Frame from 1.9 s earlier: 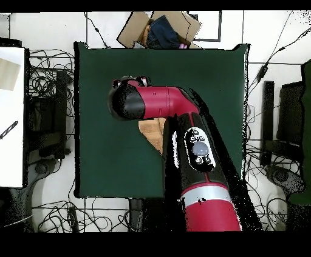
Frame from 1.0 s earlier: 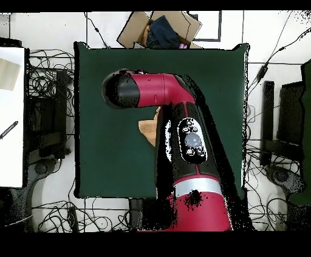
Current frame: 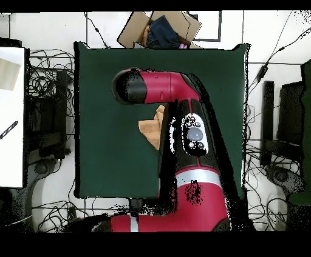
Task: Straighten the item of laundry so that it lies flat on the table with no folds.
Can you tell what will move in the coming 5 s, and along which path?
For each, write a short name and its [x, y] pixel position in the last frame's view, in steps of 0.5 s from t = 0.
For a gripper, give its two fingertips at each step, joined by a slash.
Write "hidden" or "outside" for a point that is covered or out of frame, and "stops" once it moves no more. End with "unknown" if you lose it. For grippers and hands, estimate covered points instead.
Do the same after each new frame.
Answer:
gripper: [134, 75]/[144, 73] [140, 75]/[150, 73] [143, 74]/[153, 73] [144, 76]/[153, 75] [144, 76]/[153, 75] [144, 75]/[154, 73] [145, 75]/[154, 73] [145, 75]/[154, 74] [144, 81]/[153, 80] [145, 90]/[155, 89] [147, 98]/[156, 97]

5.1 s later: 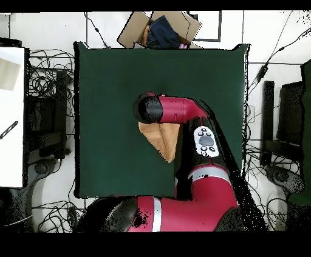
gripper: [147, 99]/[156, 98] [146, 107]/[155, 105] [145, 114]/[154, 112] [145, 120]/[154, 118] [147, 121]/[156, 119] [152, 119]/[161, 117] [155, 121]/[163, 119] [155, 123]/[163, 120] [157, 123]/[165, 120] [162, 123]/[169, 120] [171, 123]/[178, 120]

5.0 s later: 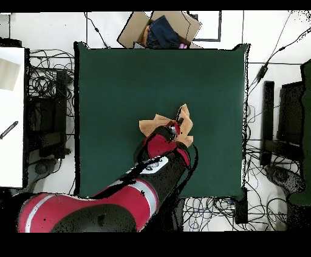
orange towel: [169, 133] [170, 133] [170, 133] [171, 133] [171, 133] [172, 132] [172, 130] [173, 128] [173, 123] [170, 118] [163, 111]
gripper: [166, 122]/[174, 120] [174, 122]/[182, 120] [180, 121]/[188, 119] [182, 121]/[190, 119] [186, 120]/[193, 118] [193, 118]/[193, 118] [194, 116]/[194, 116] [194, 112]/[194, 112] [193, 100]/[193, 100] [181, 90]/[181, 90] [162, 76]/[162, 76]

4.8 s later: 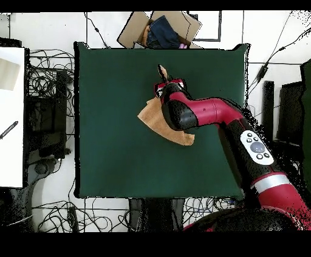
orange towel: [164, 112] [161, 108] [158, 105] [150, 100] [137, 95] [143, 92] [147, 91] [146, 91] [145, 91] stops
gripper: [162, 76]/[162, 76] [155, 70]/[155, 70] [146, 68]/[146, 68] [127, 75]/[127, 75] [102, 79]/[102, 79] [123, 74]/[123, 74] [151, 74]/[151, 74] [146, 76]/[146, 76] [139, 76]/[139, 76] [127, 75]/[127, 75] [123, 77]/[123, 77]

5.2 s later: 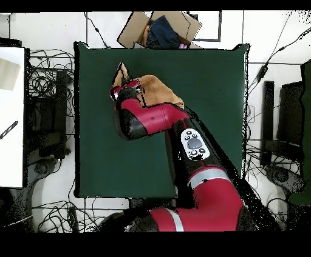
orange towel: [142, 92] [144, 94] [146, 97] [148, 108] [151, 124] [135, 154] [121, 156] [134, 140] [137, 137] [139, 137] [145, 132]
gripper: [122, 78]/[122, 78] [122, 87]/[122, 87] [126, 104]/[126, 104] [135, 124]/[135, 124] [143, 139]/[143, 139] [122, 160]/[122, 160] [106, 155]/[106, 155] [118, 134]/[118, 134] [129, 139]/[129, 139] [149, 133]/[149, 133] [167, 122]/[167, 122]

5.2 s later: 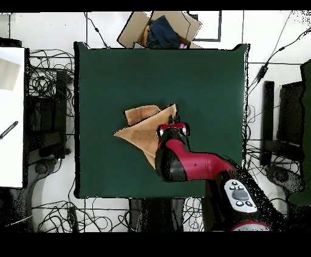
orange towel: [147, 130] [147, 126] [147, 123] [147, 121] stops
gripper: [170, 115]/[170, 115] [167, 100]/[167, 100] [160, 91]/[160, 91] [159, 89]/[162, 88] [156, 88]/[166, 86] [153, 86]/[163, 83] [132, 92]/[141, 88] [122, 93]/[131, 89] [142, 85]/[151, 82] [150, 78]/[158, 76] [146, 78]/[153, 76]

